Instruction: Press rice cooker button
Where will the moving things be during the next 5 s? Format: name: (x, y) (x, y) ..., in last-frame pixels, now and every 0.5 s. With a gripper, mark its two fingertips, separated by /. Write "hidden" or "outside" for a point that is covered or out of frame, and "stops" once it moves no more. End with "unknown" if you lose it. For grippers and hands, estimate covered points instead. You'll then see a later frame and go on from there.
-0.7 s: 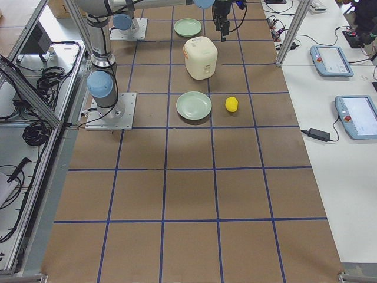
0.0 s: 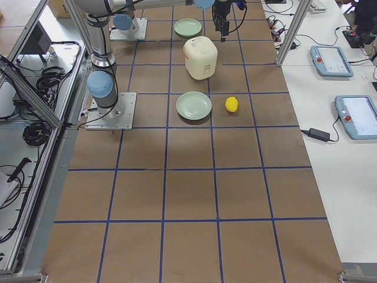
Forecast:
black robot gripper: (223, 41)/(224, 41) (222, 41)/(223, 41) (221, 41)/(223, 41) (218, 42)/(219, 42) (212, 45)/(213, 45) (206, 48)/(207, 48) (205, 50)/(207, 50) (205, 51)/(207, 51) (205, 52)/(206, 52) (206, 52)/(208, 52) (212, 51)/(214, 51)

